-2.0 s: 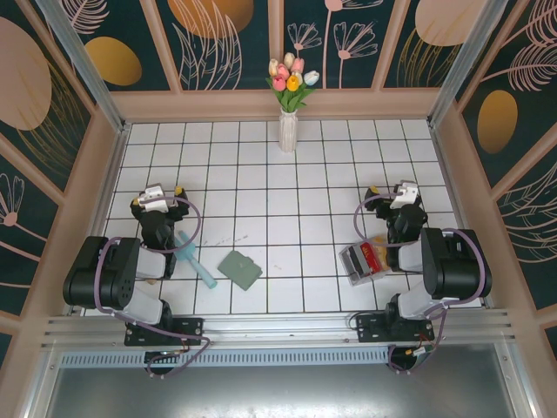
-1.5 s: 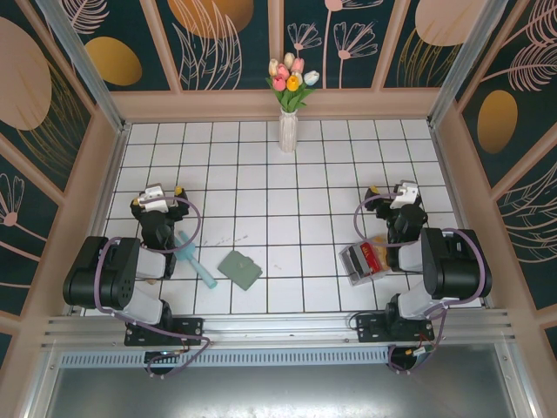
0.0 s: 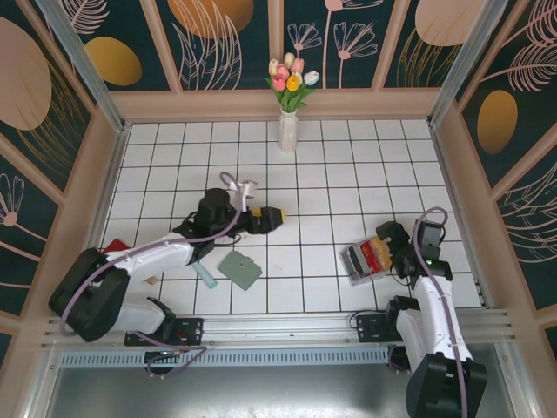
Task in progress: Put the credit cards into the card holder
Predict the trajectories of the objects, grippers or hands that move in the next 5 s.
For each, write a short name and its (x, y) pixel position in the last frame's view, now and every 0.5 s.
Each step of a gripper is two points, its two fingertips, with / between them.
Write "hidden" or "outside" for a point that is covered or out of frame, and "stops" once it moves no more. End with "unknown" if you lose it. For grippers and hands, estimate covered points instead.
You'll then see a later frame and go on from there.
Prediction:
clear box of cards: (366, 260) (345, 246) (324, 232) (311, 221) (310, 219) (309, 219) (303, 211) stops
gold credit card: (379, 253) (356, 239) (333, 224) (319, 212) (318, 208) (317, 208) (309, 198) stops
robot's left gripper: (267, 212)/(284, 213) (287, 234)/(304, 233) (285, 238)/(303, 232) (287, 233)/(305, 224) (291, 230)/(306, 218) (293, 230)/(307, 219) (292, 228)/(307, 216) (262, 224)/(277, 214) (231, 265)/(243, 258) (228, 271)/(241, 264) (245, 257)/(258, 252)
robot's right gripper: (382, 231)/(395, 257) (350, 228)/(362, 253) (321, 209)/(336, 231) (297, 183)/(313, 200) (319, 172)/(337, 188) (323, 214)/(340, 233) (307, 200)/(322, 218) (315, 191)/(330, 201) (263, 241)/(273, 241) (248, 250)/(255, 249) (263, 252)/(269, 251)

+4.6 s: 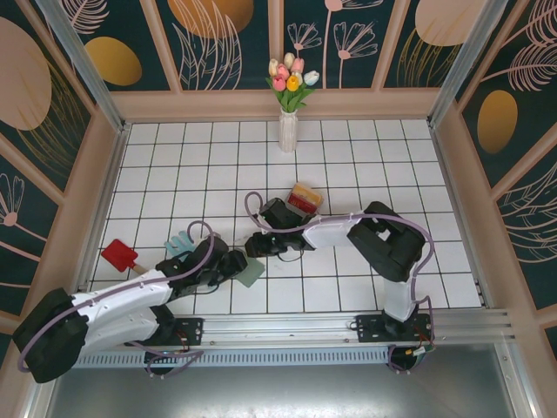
green card holder: (244, 268) (251, 266) (259, 263) (262, 262) (263, 259) stops
robot's left gripper: (230, 269)/(243, 262) (249, 253)/(262, 248) (241, 257)/(254, 251) (250, 261)/(260, 256) (256, 254)/(258, 253) stops
robot's right gripper: (248, 252)/(254, 251) (269, 253)/(275, 253) (272, 250)/(278, 250) (275, 260)/(280, 260) (275, 257)/(280, 258) (268, 251)/(278, 251) (265, 255)/(276, 254) (287, 248)/(289, 248) (283, 244)/(297, 245) (268, 249)/(284, 249) (280, 252)/(288, 251)

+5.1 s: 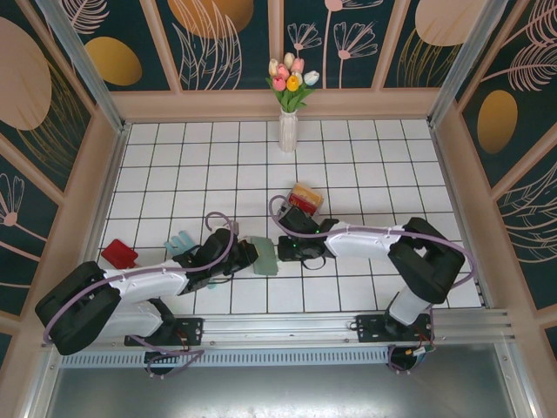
green card holder: (265, 256) (273, 254) (275, 252) (277, 251) (279, 253) (284, 253) (290, 250) (295, 245) (298, 246) (300, 248) (302, 250)
robot's left gripper: (255, 252)/(256, 252) (253, 248)/(265, 244) (263, 237)/(281, 230) (263, 239)/(281, 233) (263, 240)/(275, 236) (260, 249)/(271, 244) (259, 256)/(272, 249) (273, 243)/(286, 237) (275, 242)/(286, 237) (285, 235)/(288, 234) (305, 237)/(310, 236)
robot's right gripper: (283, 253)/(288, 252) (292, 246)/(292, 246) (296, 238)/(297, 238) (290, 235)/(290, 235) (292, 236)/(292, 236) (292, 233)/(293, 233) (300, 233)/(300, 233) (327, 238)/(327, 238) (333, 242)/(333, 242) (334, 243)/(334, 243) (334, 245)/(335, 246)

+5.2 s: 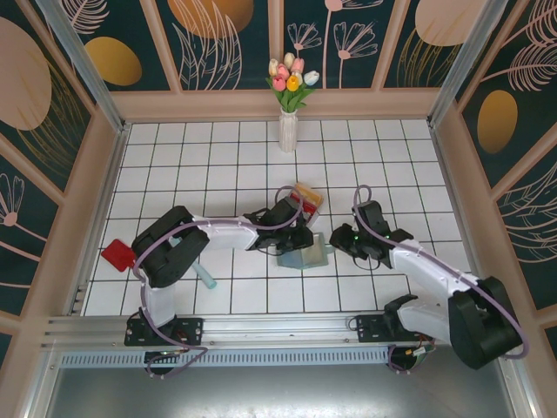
clear box of cards: (300, 208) (300, 208) (300, 208) (300, 208) (300, 208) (301, 208) (303, 207) (309, 205) stops
green card holder: (302, 251) (299, 253) (296, 255) (296, 255) (295, 255) (293, 253) (291, 253) (289, 254) (287, 254) (285, 255) (283, 255)
gold credit card: (306, 195) (306, 195) (306, 195) (306, 195) (306, 195) (307, 195) (309, 196) (318, 194) (320, 196) (322, 197) (324, 199)
robot's left gripper: (306, 243)/(311, 241) (301, 247)/(306, 245) (298, 245)/(304, 244) (282, 254)/(286, 253) (274, 251)/(279, 250) (267, 214)/(279, 209) (279, 216)/(291, 209) (288, 207)/(300, 202) stops
robot's right gripper: (333, 240)/(339, 243) (317, 239)/(318, 240) (315, 249)/(315, 249) (315, 249)/(316, 249) (316, 246)/(318, 247) (315, 194)/(323, 195) (312, 188)/(328, 188) (312, 193)/(327, 195) (321, 183)/(339, 182) (319, 194)/(337, 190) (321, 191)/(337, 187)

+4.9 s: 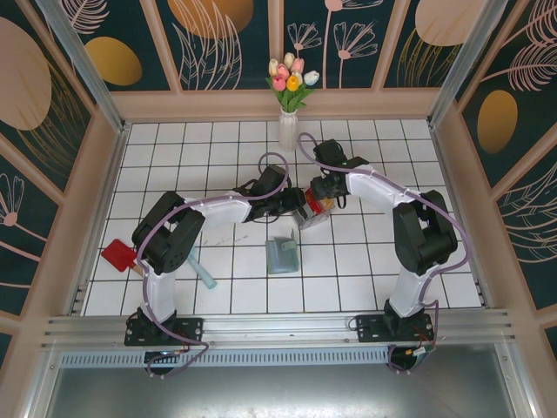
gold credit card: (324, 199) (324, 199) (324, 199) (324, 199) (324, 199) (324, 199) (321, 198) (313, 196) (307, 195) hidden hidden
robot's left gripper: (290, 204)/(301, 200) (290, 204)/(301, 200) (290, 204)/(302, 200) (290, 204)/(302, 200) (290, 204)/(302, 200) (290, 204)/(302, 200) (290, 204)/(302, 200) (289, 204)/(302, 199) (255, 205)/(268, 198) (217, 230)/(229, 220) (232, 225)/(245, 217)
robot's right gripper: (320, 192)/(337, 188) (322, 189)/(333, 187) (326, 185)/(331, 183) (321, 182)/(334, 179) (320, 191)/(335, 188) (324, 188)/(334, 186) (326, 186)/(329, 186) (326, 177)/(326, 177) (297, 199)/(297, 199) (259, 241)/(259, 241) (279, 236)/(279, 236)

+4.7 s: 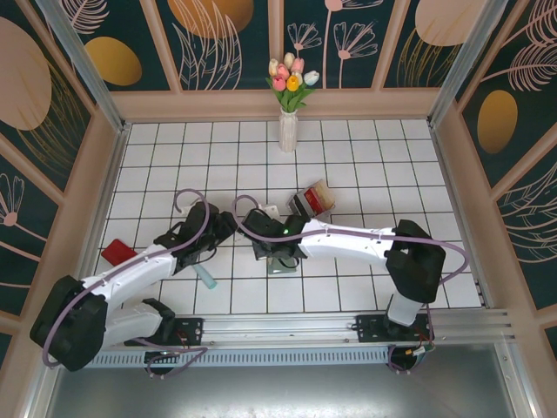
green card holder: (281, 254) (286, 254) (302, 252) (316, 254) (315, 252) (306, 250) stops
gold credit card: hidden hidden hidden (318, 249) (314, 246) (309, 243) (307, 243) (306, 243) (310, 245) (314, 242) (318, 231)
robot's left gripper: (220, 230)/(232, 221) (244, 226)/(258, 219) (264, 241)/(280, 235) (277, 246)/(292, 241) (289, 238)/(304, 232) (290, 241)/(303, 235) (290, 238)/(295, 236) (287, 237)/(288, 237) (288, 239)/(293, 237) (289, 238)/(289, 238) (287, 238)/(288, 237)
robot's right gripper: (268, 241)/(268, 241) (292, 232)/(293, 232) (317, 239)/(317, 239) (321, 245)/(322, 245) (317, 242)/(317, 243) (310, 238)/(310, 238) (307, 238)/(307, 238) (310, 236)/(310, 236) (313, 241)/(313, 241) (321, 236)/(321, 236) (315, 223)/(316, 223)

